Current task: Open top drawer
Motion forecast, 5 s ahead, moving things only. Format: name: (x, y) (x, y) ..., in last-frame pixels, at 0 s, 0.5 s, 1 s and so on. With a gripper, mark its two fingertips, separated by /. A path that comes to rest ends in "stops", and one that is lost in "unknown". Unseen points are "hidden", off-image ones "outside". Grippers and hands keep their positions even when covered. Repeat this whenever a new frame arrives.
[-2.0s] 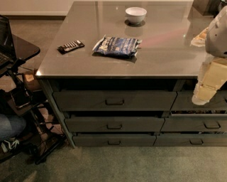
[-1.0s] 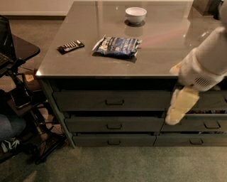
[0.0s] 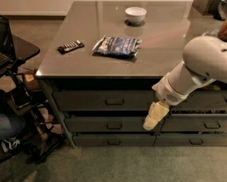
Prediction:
robot gripper: (147, 128)/(153, 88) (139, 123)/(151, 87) (135, 117)/(151, 82) (134, 117)/(150, 81) (132, 114)/(148, 81) (132, 115)/(148, 82) (131, 117)/(149, 83) (131, 118)/(149, 85) (130, 120)/(148, 87) (130, 121)/(148, 89) (128, 117)/(144, 87)

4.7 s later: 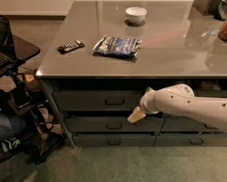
robot gripper: (130, 121)/(148, 89) (127, 115)/(142, 86) (127, 111)/(138, 88) (128, 108)/(136, 90) (129, 106)/(135, 93) (129, 104)/(134, 95) (129, 104)/(134, 95) (129, 103)/(133, 95) stops

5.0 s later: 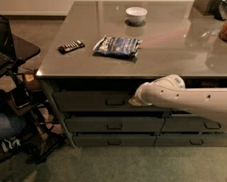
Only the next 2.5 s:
robot gripper: (130, 102)/(134, 97) (131, 101)/(133, 98) (132, 105)/(134, 101) (132, 118)/(134, 112) (128, 131)/(130, 125) (126, 135)/(128, 129)

